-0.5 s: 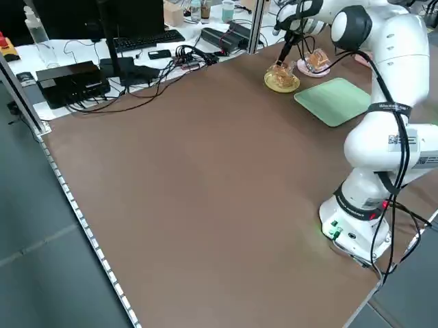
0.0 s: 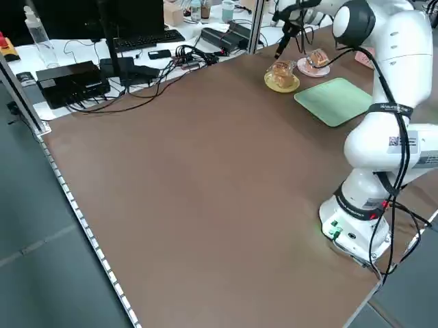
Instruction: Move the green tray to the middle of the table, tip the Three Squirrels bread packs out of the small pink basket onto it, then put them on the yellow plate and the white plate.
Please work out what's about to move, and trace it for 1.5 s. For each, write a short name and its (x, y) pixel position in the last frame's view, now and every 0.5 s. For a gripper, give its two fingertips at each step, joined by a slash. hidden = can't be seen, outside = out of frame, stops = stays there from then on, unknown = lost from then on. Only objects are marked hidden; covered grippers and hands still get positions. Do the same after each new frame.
black robot gripper: (276, 59)/(279, 56) (255, 37)/(264, 34) (250, 30)/(263, 27) (244, 24)/(263, 19)

